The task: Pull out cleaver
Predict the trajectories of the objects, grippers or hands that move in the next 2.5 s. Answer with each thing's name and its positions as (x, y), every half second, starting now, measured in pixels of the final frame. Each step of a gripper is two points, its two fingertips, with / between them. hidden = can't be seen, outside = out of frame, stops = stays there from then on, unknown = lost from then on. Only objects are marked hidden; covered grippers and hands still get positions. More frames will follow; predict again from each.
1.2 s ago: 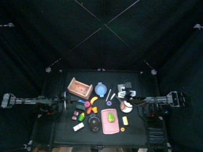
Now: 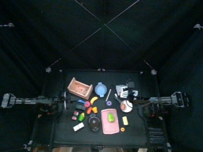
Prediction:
right gripper: (115, 90)/(126, 90) (120, 91)/(124, 90) (122, 91)/(124, 90) (123, 90)/(125, 90) (124, 91)/(126, 91) (125, 92)/(127, 91)

